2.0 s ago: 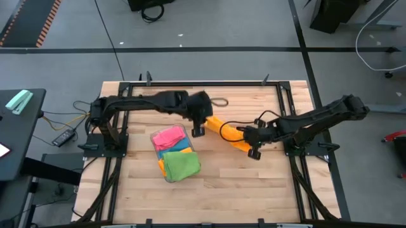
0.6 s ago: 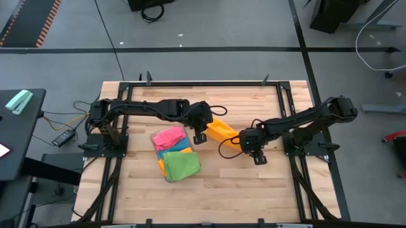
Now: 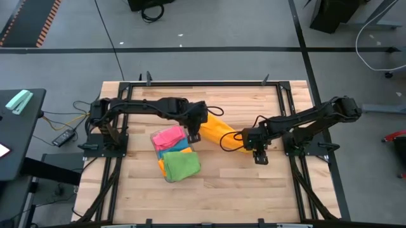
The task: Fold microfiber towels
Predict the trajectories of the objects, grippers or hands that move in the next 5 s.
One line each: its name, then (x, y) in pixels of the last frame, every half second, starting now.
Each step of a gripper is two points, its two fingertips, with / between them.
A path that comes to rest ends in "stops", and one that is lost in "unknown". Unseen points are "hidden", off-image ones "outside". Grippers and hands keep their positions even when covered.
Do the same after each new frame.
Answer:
orange microfiber towel: (223, 132) (221, 136) (221, 138) (221, 138) (221, 138) (222, 136) (223, 126) (226, 110) (230, 99) (233, 100) (236, 123)
robot's left gripper: (200, 127)/(200, 128) (190, 127)/(190, 127) (191, 128)/(191, 128) (191, 128)/(191, 128) (191, 127)/(191, 128) (192, 127)/(192, 128) (202, 110)/(202, 110) (204, 90)/(204, 90) (210, 73)/(210, 73) (208, 103)/(208, 103) (211, 134)/(211, 134)
robot's right gripper: (254, 158)/(254, 152) (252, 159)/(252, 154) (242, 162)/(242, 156) (241, 160)/(242, 153) (246, 168)/(246, 159) (249, 164)/(249, 163) (251, 139)/(251, 139) (260, 102)/(260, 102) (270, 76)/(270, 75) (263, 110)/(263, 109) (263, 138)/(263, 138)

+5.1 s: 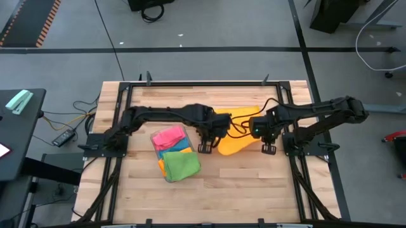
orange microfiber towel: (237, 128) (241, 137) (241, 137) (242, 137) stops
robot's left gripper: (211, 137)/(211, 138) (213, 148)/(213, 149) (212, 148)/(212, 149) (221, 150)/(221, 150) (238, 152)/(238, 153) (253, 155)/(253, 156) (263, 157)/(262, 158) (267, 154)/(267, 155) (265, 161)/(264, 163) (238, 139)/(235, 145) (223, 135)/(220, 139)
robot's right gripper: (265, 142)/(265, 141) (263, 152)/(263, 146) (231, 148)/(233, 140) (233, 150)/(236, 144) (255, 135)/(259, 129) (263, 124)/(268, 120) (262, 125)/(266, 120) (262, 125)/(267, 121) (261, 122)/(266, 119) (261, 120)/(266, 115) (260, 117)/(266, 113)

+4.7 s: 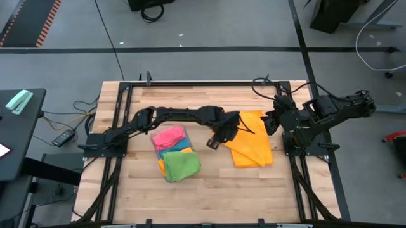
robot's left gripper: (228, 136)/(225, 141) (220, 136)/(218, 140) (216, 135)/(213, 141) (216, 137)/(215, 139) (225, 133)/(225, 134) (250, 122)/(250, 122) (255, 118)/(255, 119) (260, 115)/(260, 115) (263, 117)/(263, 117) (263, 115)/(263, 119) (256, 105)/(257, 113)
robot's right gripper: (261, 118)/(266, 114) (260, 116)/(265, 111) (259, 115)/(265, 111) (259, 115)/(265, 111) (260, 115)/(265, 111) (260, 114)/(265, 110) (260, 112)/(265, 108) (259, 109)/(265, 106) (259, 108)/(265, 106) (259, 108)/(264, 106) (260, 114)/(265, 111)

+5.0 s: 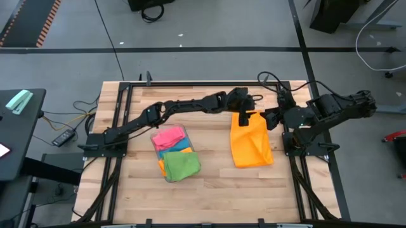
orange microfiber towel: (251, 139) (251, 139) (242, 136) (232, 130) (228, 128) (225, 126) (221, 125) (220, 131) (220, 138) stops
robot's left gripper: (256, 105)/(257, 113) (241, 120)/(241, 124) (227, 123)/(227, 125) (219, 116)/(219, 116) (211, 121)/(211, 124) (202, 115)/(203, 122) (199, 110)/(200, 114) (199, 103)/(200, 107) stops
robot's right gripper: (260, 114)/(265, 111) (261, 113)/(266, 110) (258, 114)/(264, 111) (259, 121)/(264, 116) (261, 118)/(265, 114) (258, 120)/(263, 116) (234, 135)/(237, 131) (223, 141)/(226, 136) (219, 167)/(221, 162) (225, 136)/(228, 131) (234, 112)/(238, 111)

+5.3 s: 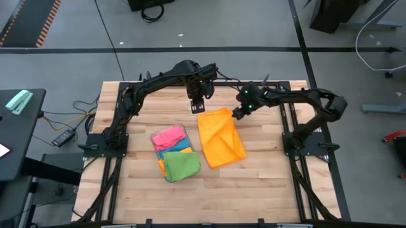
robot's right gripper: (233, 116)/(236, 114) (231, 115)/(232, 114) (227, 111)/(227, 111) (215, 108)/(215, 108) (222, 108)/(222, 108) (228, 109)/(231, 108) (234, 122)/(238, 118) (238, 149)/(243, 146) (239, 151)/(244, 148) (239, 153)/(241, 152) (240, 154)/(241, 154)

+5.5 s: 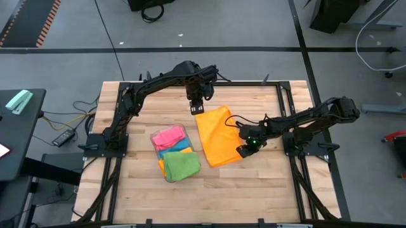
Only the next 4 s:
robot's right gripper: (243, 156)/(244, 156) (241, 153)/(245, 150) (241, 152)/(242, 151) (241, 153)/(242, 152) (242, 151)/(243, 150) (241, 151)/(243, 149) (238, 150)/(240, 149) (239, 151)/(239, 150) (243, 153)/(243, 153)

